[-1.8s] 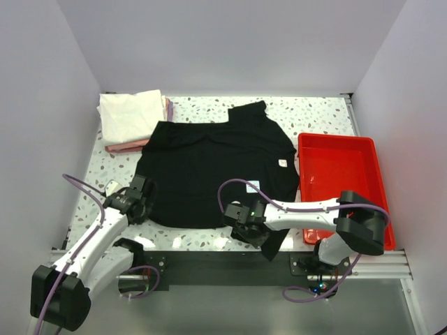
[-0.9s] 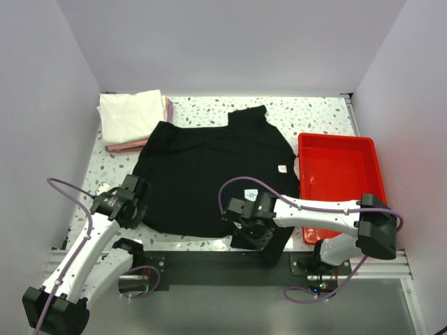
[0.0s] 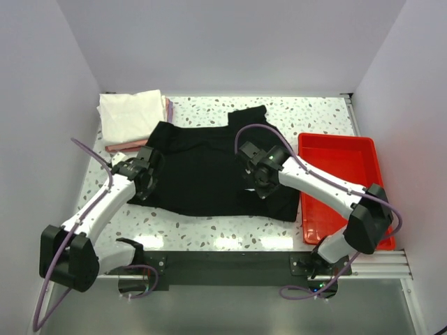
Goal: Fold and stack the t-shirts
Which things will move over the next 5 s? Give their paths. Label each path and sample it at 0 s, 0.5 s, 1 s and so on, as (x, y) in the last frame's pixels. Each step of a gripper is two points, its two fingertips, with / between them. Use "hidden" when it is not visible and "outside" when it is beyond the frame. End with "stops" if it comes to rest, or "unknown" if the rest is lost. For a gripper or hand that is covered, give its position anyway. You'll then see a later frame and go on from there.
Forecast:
black t-shirt: (218, 168) (218, 165) (217, 164) (217, 163) (217, 163) (217, 164) (216, 173) (215, 186) (216, 194) stops
robot's left gripper: (145, 191)/(145, 191) (146, 180)/(146, 180) (146, 178)/(146, 178) (137, 178)/(148, 163) (136, 180)/(151, 161) (147, 186)/(162, 169) (143, 197)/(158, 179) (136, 217)/(151, 197) (135, 223)/(150, 202) (129, 203)/(144, 182) (139, 166)/(151, 154)
robot's right gripper: (266, 194)/(267, 194) (268, 181)/(268, 181) (266, 172)/(266, 172) (262, 158)/(268, 153) (256, 166)/(278, 156) (244, 189)/(265, 183) (238, 204)/(259, 196) (240, 216)/(262, 209) (245, 225)/(268, 220) (239, 211)/(263, 205) (240, 194)/(264, 188)

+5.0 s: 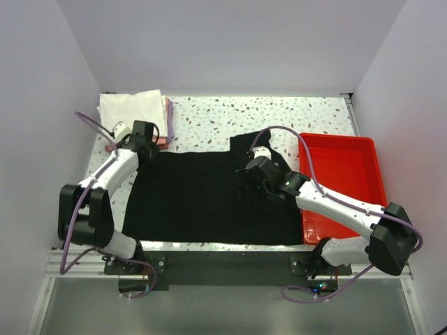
black t-shirt: (216, 195) (216, 195) (216, 195) (216, 194) (217, 194) (217, 194) (217, 194) (217, 194) (215, 196) (213, 200) (212, 208)
robot's left gripper: (140, 164)/(151, 153) (147, 158)/(155, 151) (146, 159)/(152, 154) (147, 160)/(150, 158) (149, 160)/(149, 160) (150, 158)/(150, 158) (151, 158)/(151, 158) (152, 159)/(152, 159) (151, 160)/(151, 160) (147, 168)/(147, 168) (143, 179)/(143, 179)
robot's right gripper: (240, 193)/(264, 188) (242, 193)/(266, 188) (243, 194)/(267, 189) (245, 196)/(268, 190) (247, 175)/(272, 172) (248, 137)/(271, 138) (249, 132)/(267, 133) (254, 134)/(255, 134) (257, 140)/(257, 140) (257, 159)/(257, 159) (263, 179)/(263, 179)

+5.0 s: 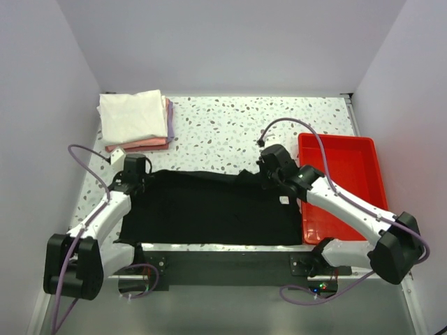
robot's left gripper: (144, 179)/(144, 178) (140, 185)/(141, 185) (135, 197)/(139, 191) (119, 200)/(131, 177) (134, 196)/(148, 183) (129, 204)/(134, 199) (122, 205)/(136, 188) (140, 186)/(161, 172) (144, 195)/(164, 183) (129, 192)/(147, 177) (116, 187)/(131, 168)
robot's right gripper: (263, 178)/(263, 178) (266, 193)/(266, 193) (261, 212)/(264, 211) (248, 226)/(268, 215) (247, 211)/(270, 203) (246, 209)/(268, 204) (246, 208)/(267, 202) (245, 209)/(265, 202) (246, 210)/(267, 204) (246, 206)/(267, 201) (246, 204)/(267, 199)

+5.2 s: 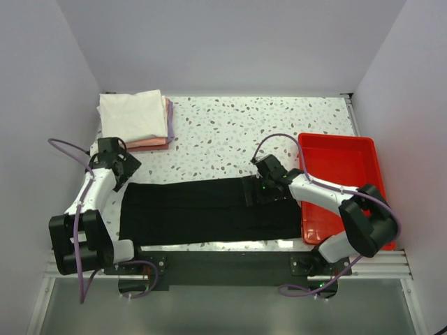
black t-shirt: (211, 211) (211, 211) (211, 211) (210, 208) (209, 204) (210, 204) (212, 204) (212, 204) (212, 191) (211, 176) (228, 177)
robot's left gripper: (122, 184)/(136, 168) (130, 188)/(135, 185) (133, 193)/(135, 193) (120, 193)/(121, 192) (121, 182)/(121, 181) (106, 180)/(114, 171) (126, 169)/(145, 155) (144, 183)/(161, 169) (138, 188)/(154, 172) (151, 195)/(169, 182) (193, 222)/(213, 215)
robot's right gripper: (246, 204)/(267, 199) (246, 204)/(266, 199) (246, 204)/(267, 199) (246, 198)/(267, 196) (245, 197)/(266, 195) (246, 196)/(267, 193) (251, 199)/(272, 196) (255, 195)/(278, 193) (250, 172)/(271, 170) (234, 132)/(254, 129) (226, 123)/(244, 120)

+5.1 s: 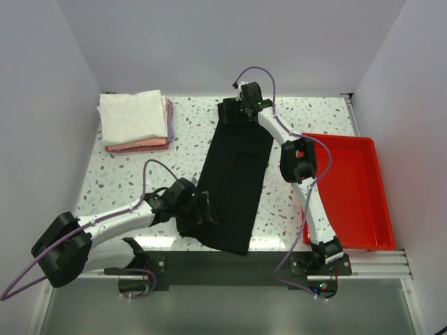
robot's left gripper: (196, 228)/(217, 222) (209, 220)/(230, 219) (199, 202)/(221, 201) (208, 213)/(227, 214) (207, 210)/(227, 212) (199, 233)/(215, 238) (206, 236)/(209, 237) (211, 225)/(212, 225) (201, 229)/(206, 227) (205, 232)/(210, 232) (209, 237)/(211, 237)
robot's right gripper: (224, 122)/(242, 120) (219, 122)/(236, 118) (224, 156)/(245, 150) (230, 177)/(251, 173) (230, 168)/(250, 164) (230, 198)/(245, 187) (233, 212)/(246, 202) (236, 224)/(250, 211) (230, 233)/(247, 218) (226, 237)/(240, 221) (226, 239)/(239, 223)

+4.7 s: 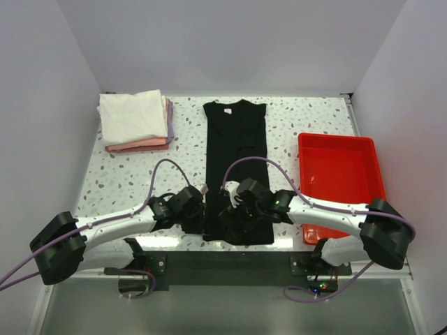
robot's left gripper: (206, 233)/(210, 233) (208, 240)/(211, 241) (209, 249)/(209, 249) (202, 241)/(210, 244) (204, 242)/(210, 245) (206, 238)/(214, 242) (217, 233)/(217, 234) (232, 215)/(232, 215) (235, 196)/(248, 198) (216, 199)/(224, 198) (225, 200)/(228, 199)
robot's right gripper: (226, 238)/(240, 222) (226, 239)/(239, 223) (225, 237)/(238, 220) (232, 239)/(247, 223) (234, 240)/(249, 225) (235, 241)/(250, 226) (235, 241)/(250, 226) (245, 220)/(266, 208) (252, 212)/(275, 203) (237, 214)/(255, 200) (216, 225)/(230, 210)

